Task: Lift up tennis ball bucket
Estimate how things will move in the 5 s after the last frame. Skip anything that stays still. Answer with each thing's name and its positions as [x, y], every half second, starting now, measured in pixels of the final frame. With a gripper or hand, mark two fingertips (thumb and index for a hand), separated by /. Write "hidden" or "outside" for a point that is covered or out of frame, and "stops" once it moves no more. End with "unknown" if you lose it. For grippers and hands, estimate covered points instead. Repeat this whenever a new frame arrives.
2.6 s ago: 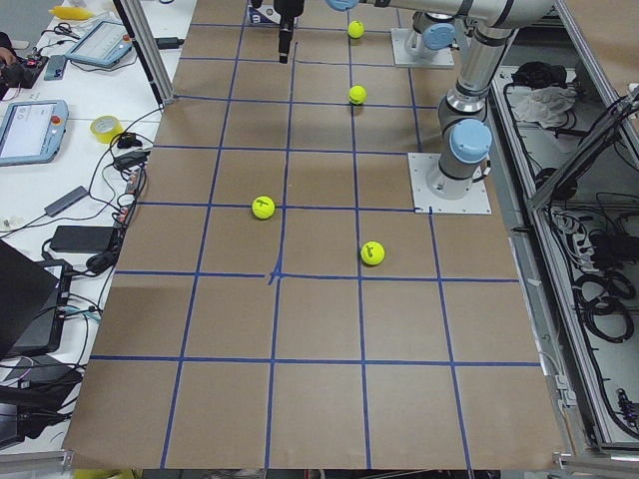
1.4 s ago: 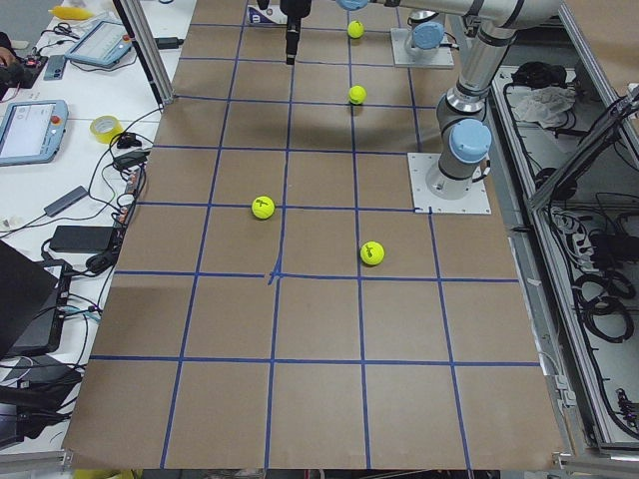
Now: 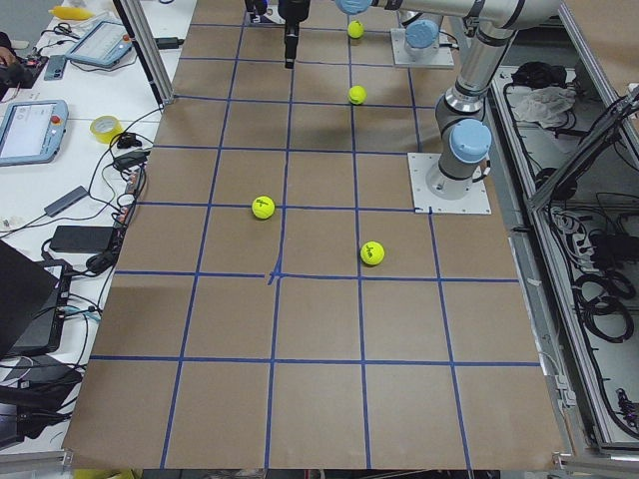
clear tennis ball can with white label: [272, 14] [272, 14] [272, 14] [272, 14] [272, 14] [273, 11] [275, 8] [278, 11] [286, 23] [293, 40] [299, 62]
robot's left gripper: [289, 69]/[290, 49] [289, 69]/[290, 49] [290, 69]/[290, 49] [289, 69]/[290, 49] [289, 69]/[290, 49] [289, 69]/[290, 49] [289, 69]/[290, 49] [289, 69]/[289, 49] [289, 73]/[289, 52] [291, 77]/[293, 56] [294, 83]/[295, 62]
robot's right gripper: [255, 18]/[257, 6] [253, 21]/[252, 10] [253, 24]/[252, 13] [253, 24]/[252, 13] [254, 24]/[255, 13] [255, 23]/[256, 13] [256, 17]/[257, 8] [260, 18]/[259, 9] [269, 29]/[265, 20] [282, 56]/[273, 47] [302, 83]/[287, 76]

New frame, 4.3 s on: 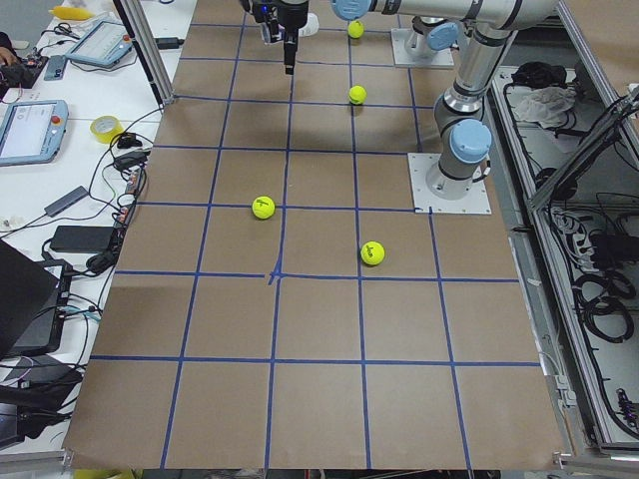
clear tennis ball can with white label: [290, 29] [296, 52] [302, 74] [291, 91] [291, 98] [291, 105] stops
robot's left gripper: [290, 75]/[291, 54] [294, 81]/[295, 60] [293, 82]/[294, 61] [291, 83]/[294, 62] [292, 85]/[295, 64] [290, 86]/[293, 65] [281, 87]/[284, 66] [280, 88]/[281, 65] [286, 106]/[284, 79] [291, 117]/[288, 90] [286, 126]/[286, 100]
robot's right gripper: [275, 44]/[268, 35] [293, 70]/[280, 63] [303, 94]/[286, 90] [299, 109]/[281, 108] [302, 116]/[284, 115] [302, 120]/[284, 120] [299, 118]/[275, 116] [293, 102]/[270, 98] [290, 69]/[267, 64] [300, 34]/[279, 26] [301, 4]/outside

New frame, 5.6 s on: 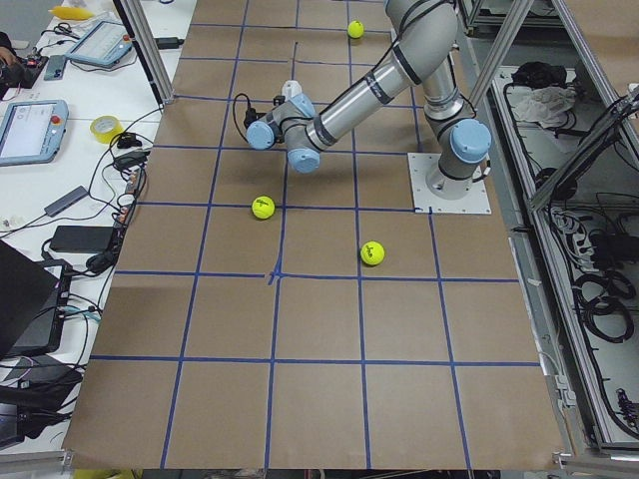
clear tennis ball can with white label: [292, 108] [292, 108] [292, 106] hidden hidden hidden hidden [247, 98] stops
human hand: outside outside outside outside outside outside outside [23, 43]/[31, 42] [27, 36]/[34, 33] [32, 27]/[39, 22] outside
robot's left gripper: [285, 128]/[285, 103] [290, 123]/[290, 100] [290, 119]/[290, 99] [288, 107]/[288, 104] [279, 94]/[279, 92] [265, 81]/[265, 79] [254, 82]/[255, 81] [253, 84]/[254, 83] [256, 85]/[257, 84] [254, 85]/[261, 79] [243, 67]/[258, 54]

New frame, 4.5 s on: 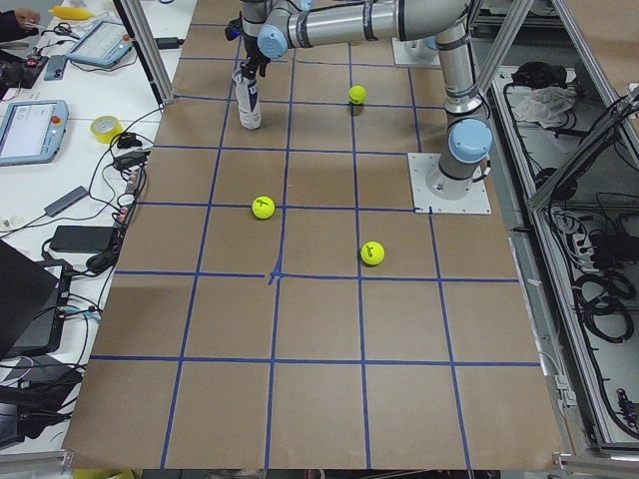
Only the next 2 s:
robot's left gripper: [253, 85]/[262, 77] [242, 65]/[258, 51] [263, 55]/[270, 38] [290, 76]/[290, 57] [294, 82]/[293, 62]

